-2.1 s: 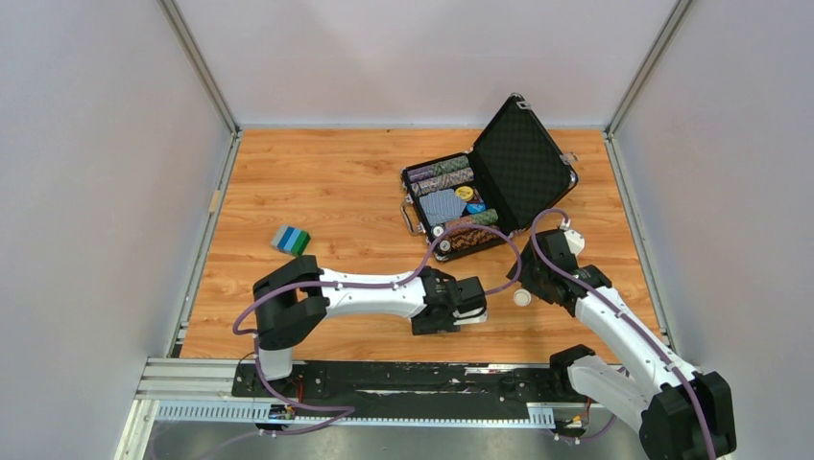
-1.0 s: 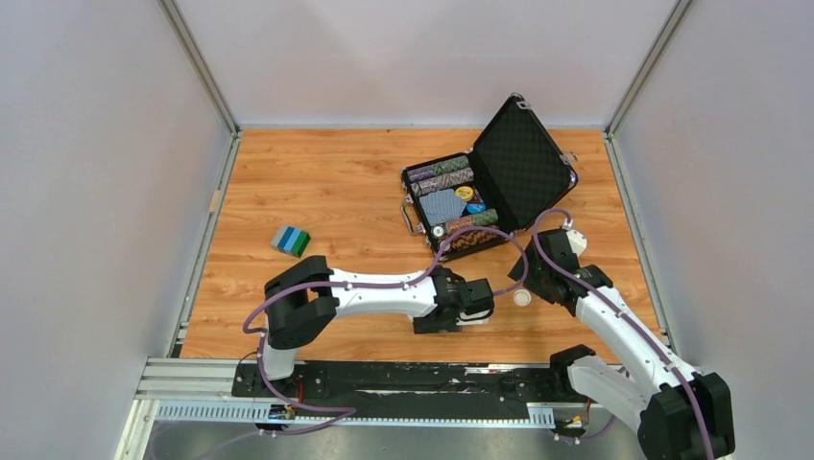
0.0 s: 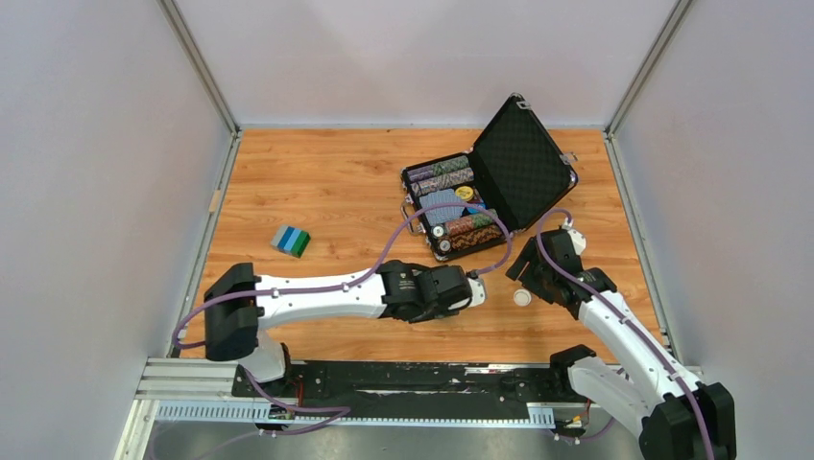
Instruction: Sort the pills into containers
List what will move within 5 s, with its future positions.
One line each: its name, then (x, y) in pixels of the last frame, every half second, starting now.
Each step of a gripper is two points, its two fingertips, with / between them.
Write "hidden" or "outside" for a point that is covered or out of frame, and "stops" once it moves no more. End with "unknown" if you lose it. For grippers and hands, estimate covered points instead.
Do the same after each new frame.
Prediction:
white pill bottle: hidden (430, 227) (431, 227) (423, 226) (408, 222) (384, 216) (351, 209) (341, 206) (344, 207) (349, 210) (351, 211)
white bottle cap: (521, 297) (521, 297) (520, 297) (492, 295) (447, 291) (405, 288) (383, 291) (372, 297) stops
robot's left gripper: (415, 282)/(420, 305) (412, 238)/(428, 256) (425, 222)/(443, 240) (423, 224)/(441, 242) (415, 222)/(434, 240) (378, 213)/(400, 227) (344, 208)/(369, 216) (335, 207)/(361, 214) (340, 208)/(365, 215) stops
robot's right gripper: (509, 272)/(531, 286) (508, 281)/(523, 290) (510, 291)/(517, 295) (482, 280)/(483, 280) (441, 265)/(442, 266) (401, 280)/(401, 281) (378, 285)/(378, 285) (368, 289)/(368, 290) (368, 289)/(371, 291) (373, 287)/(377, 289) (375, 282)/(380, 285)

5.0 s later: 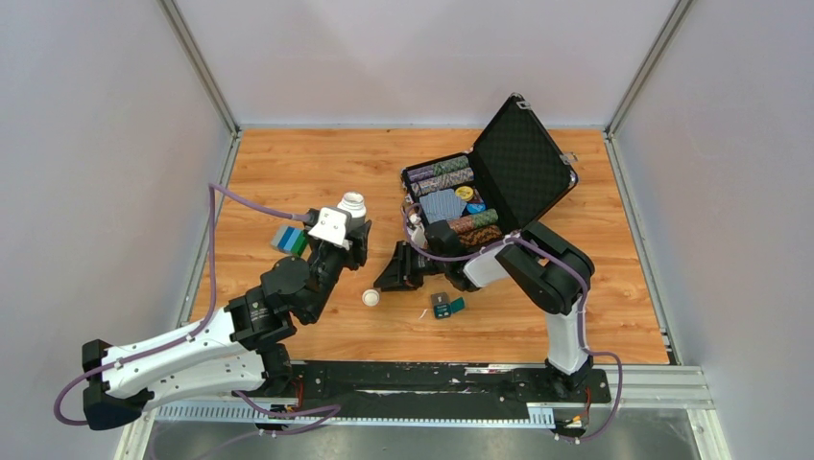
white pill bottle: (351, 211) (343, 210) (320, 207) (308, 207) (306, 208) (314, 208) stops
white bottle cap: (370, 297) (366, 299) (366, 300) hidden hidden (380, 313) (373, 326) (378, 326) (384, 322) (388, 320) hidden
robot's left gripper: (345, 211)/(369, 219) (338, 210)/(363, 218) (317, 208)/(343, 213) (306, 208)/(333, 211) (304, 210)/(330, 212) (311, 210)/(337, 213) stops
robot's right gripper: (375, 283)/(381, 286) (365, 289)/(372, 289) (359, 295)/(367, 293) (355, 297)/(365, 293) (359, 295)/(360, 295) (374, 301)/(375, 301) (365, 322)/(366, 322) (366, 313)/(369, 314) (363, 302)/(376, 305) (372, 312)/(388, 306) (381, 323)/(388, 319)

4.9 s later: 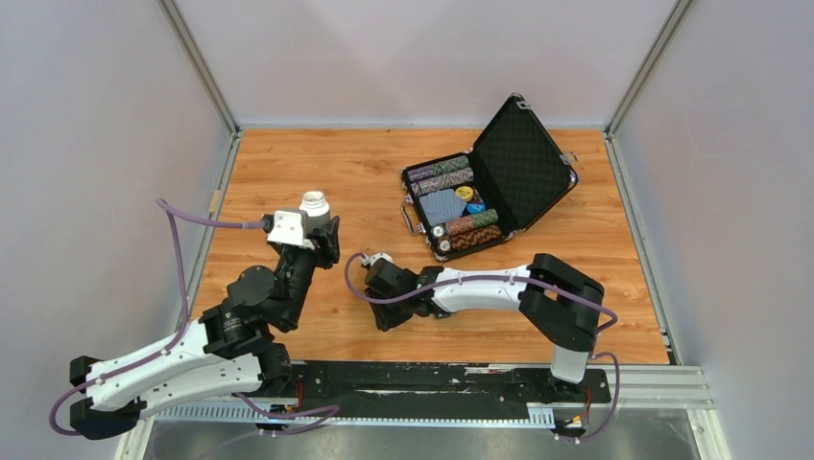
white bottle cap: hidden hidden hidden (383, 309) (371, 319) (368, 317) (368, 315) (368, 313) (369, 315) (382, 315) (397, 315)
robot's right gripper: (380, 324)/(388, 320) (382, 316)/(384, 315) (382, 309)/(383, 308) (372, 304)/(373, 304) (363, 316)/(364, 316) (361, 312)/(362, 313) (362, 305)/(366, 307) (357, 296)/(373, 301) (354, 312)/(376, 307) (367, 305)/(378, 301) (373, 308)/(390, 301)

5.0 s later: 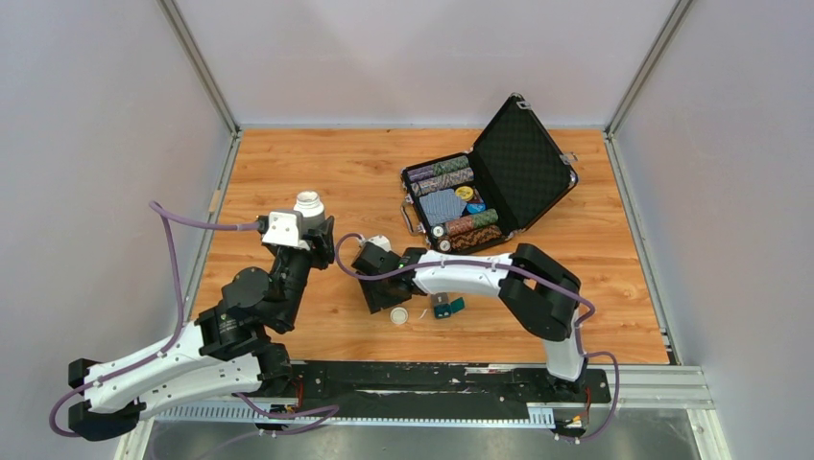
white bottle cap: (398, 315) (398, 316) hidden (384, 301) (375, 308) (370, 310) (371, 309) (374, 311) (380, 316) (388, 323) hidden
robot's right gripper: (374, 308)/(391, 301) (379, 315)/(392, 309) (390, 320)/(396, 317) (385, 311)/(386, 311) (365, 305)/(366, 305) (364, 304)/(365, 305) (364, 301)/(367, 303) (358, 291)/(372, 299) (358, 302)/(384, 296) (383, 322)/(403, 311) (398, 324)/(403, 322)

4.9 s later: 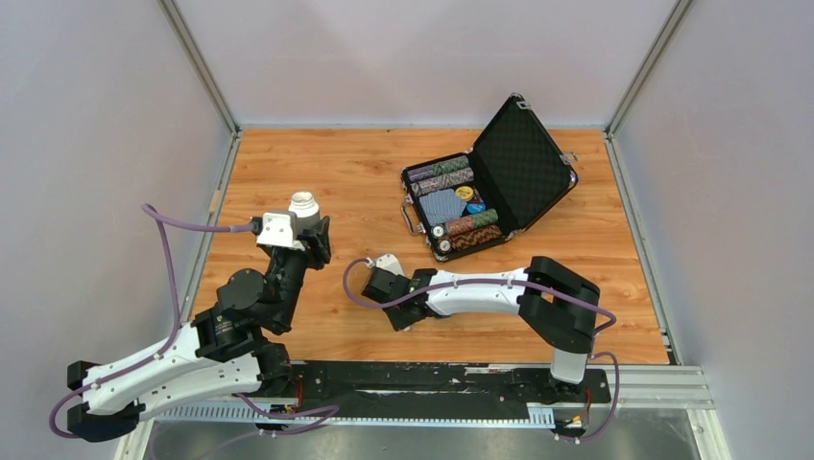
white pill bottle: (304, 210) (304, 210) (304, 210) (304, 210) (304, 210) (304, 210) (315, 211) (368, 230) (402, 251) (416, 261) (422, 267)
white bottle cap: hidden (387, 334) (375, 333) (369, 331) (369, 330) hidden (403, 321) (444, 263) (449, 267) (446, 268) (440, 268)
robot's left gripper: (302, 212)/(328, 215) (302, 212)/(328, 215) (302, 212)/(328, 215) (302, 212)/(328, 215) (302, 212)/(328, 215) (303, 212)/(329, 215) (311, 213)/(337, 217) (356, 226)/(379, 236) (402, 246)/(416, 265) (427, 260)/(433, 283) (430, 266)/(434, 290)
robot's right gripper: (399, 322)/(403, 319) (381, 334)/(384, 331) (358, 335)/(369, 326) (354, 314)/(377, 296) (361, 337)/(386, 311) (368, 329)/(380, 318) (390, 322)/(402, 313) (437, 257)/(451, 254) (446, 261)/(458, 256) (437, 263)/(448, 258) (436, 264)/(447, 259)

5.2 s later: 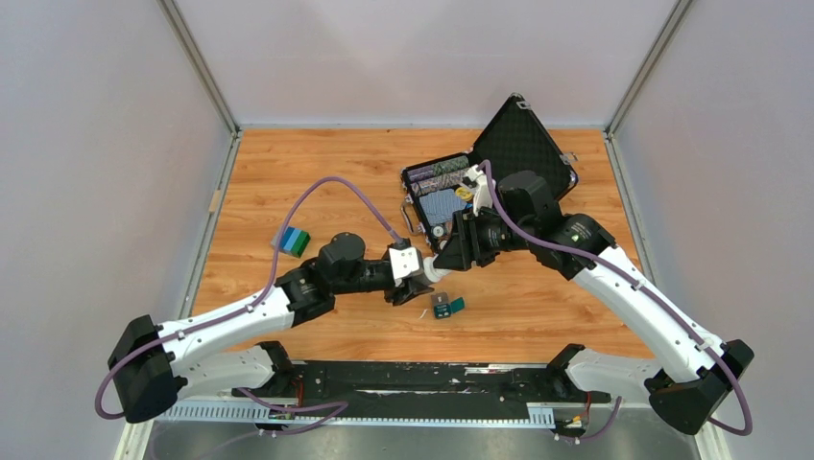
robot's right gripper: (435, 264)/(446, 259) (431, 264)/(442, 261) (428, 262)/(440, 262) (418, 254)/(445, 262) (437, 261)/(463, 248) (436, 276)/(445, 261) (426, 266)/(437, 262) (405, 241)/(435, 249) (434, 265)/(455, 240) (435, 272)/(446, 249) (433, 266)/(440, 257)

